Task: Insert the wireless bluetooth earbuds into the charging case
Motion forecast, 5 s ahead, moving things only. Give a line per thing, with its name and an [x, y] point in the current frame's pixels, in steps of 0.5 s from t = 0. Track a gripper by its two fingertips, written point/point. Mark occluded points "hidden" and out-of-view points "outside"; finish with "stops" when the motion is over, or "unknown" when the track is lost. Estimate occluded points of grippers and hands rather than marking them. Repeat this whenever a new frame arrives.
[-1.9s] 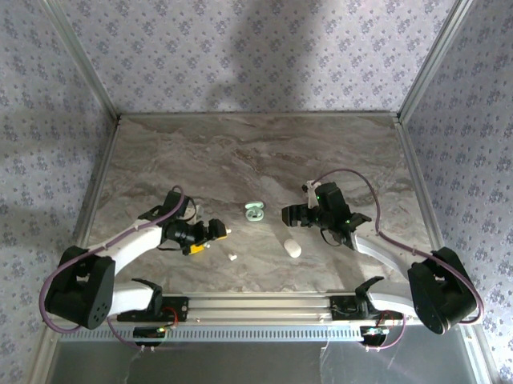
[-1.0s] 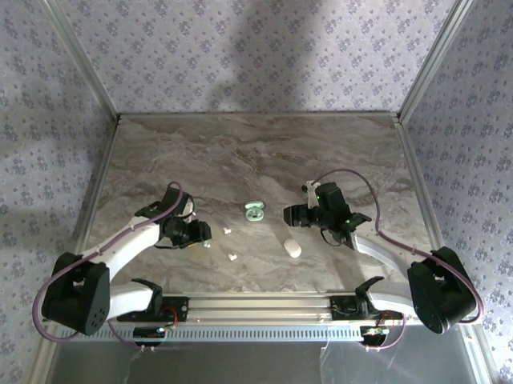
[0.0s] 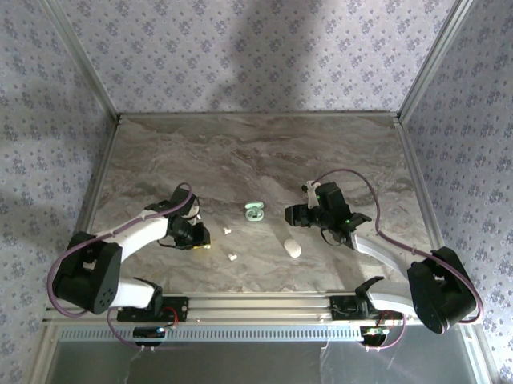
mint green earbud: [207, 246] [209, 244] hidden hidden hidden hidden hidden hidden hidden hidden [251, 216]
robot's left gripper: [203, 244]/[208, 243] [206, 242]/[209, 241] [221, 228]/[224, 227] [241, 213]/[244, 213] [248, 208]/[251, 209] [246, 209]/[249, 210] [247, 210]/[250, 211] [247, 212]/[251, 214] [248, 212]/[254, 214] [245, 208]/[256, 212] [217, 208]/[242, 208]

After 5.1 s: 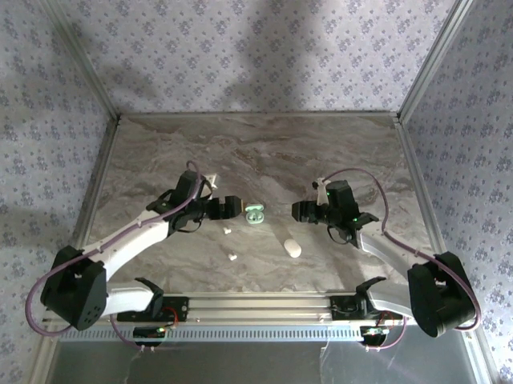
mint green charging case: [255, 214] [255, 214] [255, 214] [255, 215] [255, 216] [255, 217] [255, 217] [256, 216] [259, 214] [274, 199] [277, 196]
robot's left gripper: [217, 208]/[240, 206] [233, 212]/[241, 213] [241, 220]/[242, 220] [242, 222]/[243, 222] [240, 219]/[241, 219] [210, 211]/[222, 208] [188, 209]/[208, 201] stops
robot's right gripper: [294, 208]/[310, 206] [281, 194]/[295, 195] [262, 190]/[264, 190] [254, 200]/[256, 200] [255, 208]/[256, 208] [245, 211]/[263, 207] [244, 216]/[269, 211] [245, 219]/[265, 215] [252, 215]/[268, 213] [271, 196]/[287, 196] [269, 200]/[291, 199]

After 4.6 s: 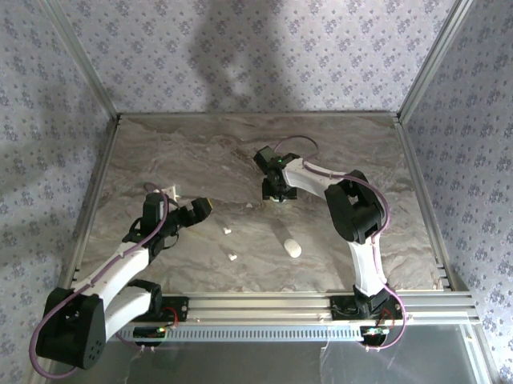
white charging case: [293, 248] [293, 248] [292, 248] [291, 250] [290, 251] [290, 251] [290, 251] [290, 247] [286, 234] [274, 221] [263, 219]
robot's left gripper: [188, 212]/[208, 203] [188, 212]/[208, 204] [188, 212]/[208, 204] [188, 213]/[208, 205] [188, 213]/[208, 205] [188, 213]/[208, 205] [188, 212]/[208, 204] [188, 213]/[208, 204] [210, 215]/[227, 211] [238, 218]/[247, 216] [243, 220]/[252, 217]
robot's right gripper: [271, 196]/[287, 196] [271, 200]/[293, 200] [280, 232]/[301, 228] [277, 249]/[295, 244] [280, 251]/[295, 247] [282, 252]/[297, 248] [283, 253]/[297, 249] [284, 253]/[296, 249] [280, 233]/[292, 233] [267, 220]/[278, 222] [256, 217]/[265, 220]

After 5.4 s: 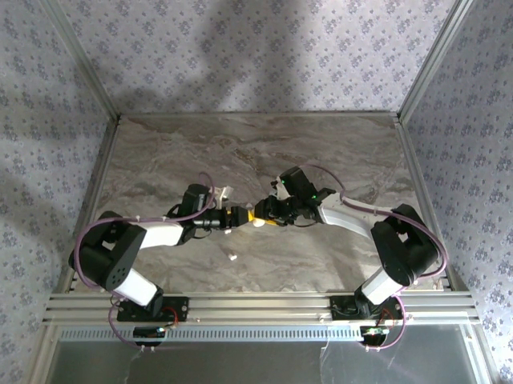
robot's left gripper: [243, 220]/[252, 217] [242, 221]/[251, 218] [239, 217]/[247, 214] [247, 214]/[248, 214] [250, 218]/[251, 217] [252, 222]/[252, 222] [252, 223]/[253, 222] [253, 223]/[255, 222] stops

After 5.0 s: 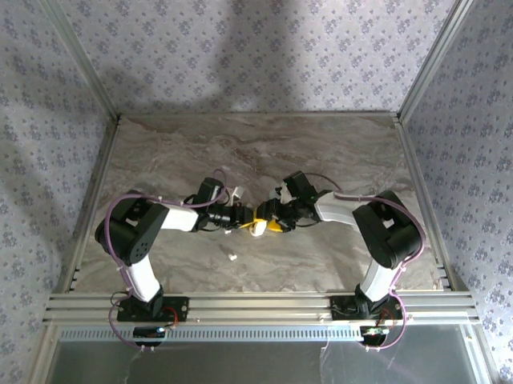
robot's left gripper: [256, 222]/[258, 220] [258, 223]/[260, 222] [254, 224]/[258, 222] [223, 214]/[238, 206] [220, 212]/[236, 205] [220, 212]/[236, 205] [209, 215]/[224, 205] [200, 216]/[214, 204] [188, 218]/[199, 201] [183, 217]/[195, 200] [183, 217]/[195, 201]
robot's right gripper: [255, 219]/[267, 226] [257, 216]/[270, 224] [257, 214]/[274, 218] [252, 228]/[273, 226] [264, 236]/[285, 231] [273, 230]/[294, 225] [259, 235]/[280, 228] [226, 252]/[239, 243] [224, 253]/[232, 246] [223, 255]/[230, 249] [226, 258]/[232, 252]

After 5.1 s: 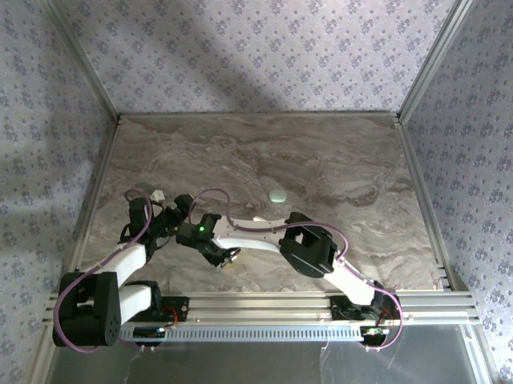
white earbud: [233, 257] hidden hidden hidden [260, 243] [267, 236] [274, 232] [278, 232] [279, 233] [282, 232] hidden
robot's left gripper: [183, 217]/[195, 201] [183, 217]/[194, 200] [184, 217]/[195, 201] [193, 217]/[206, 203] [214, 214]/[225, 207] [230, 214]/[233, 213] [246, 214]/[248, 213] [248, 223]/[249, 223] [254, 229]/[254, 229] [250, 230]/[251, 230] [221, 204]/[223, 204]
robot's right gripper: [227, 258]/[233, 252] [228, 258]/[232, 254] [236, 249]/[241, 246] [251, 242]/[255, 241] [254, 239]/[257, 238] [263, 234]/[265, 234] [272, 224]/[274, 224] [274, 227]/[277, 227] [276, 226]/[279, 227] [279, 227]/[282, 228] [264, 234]/[268, 235]

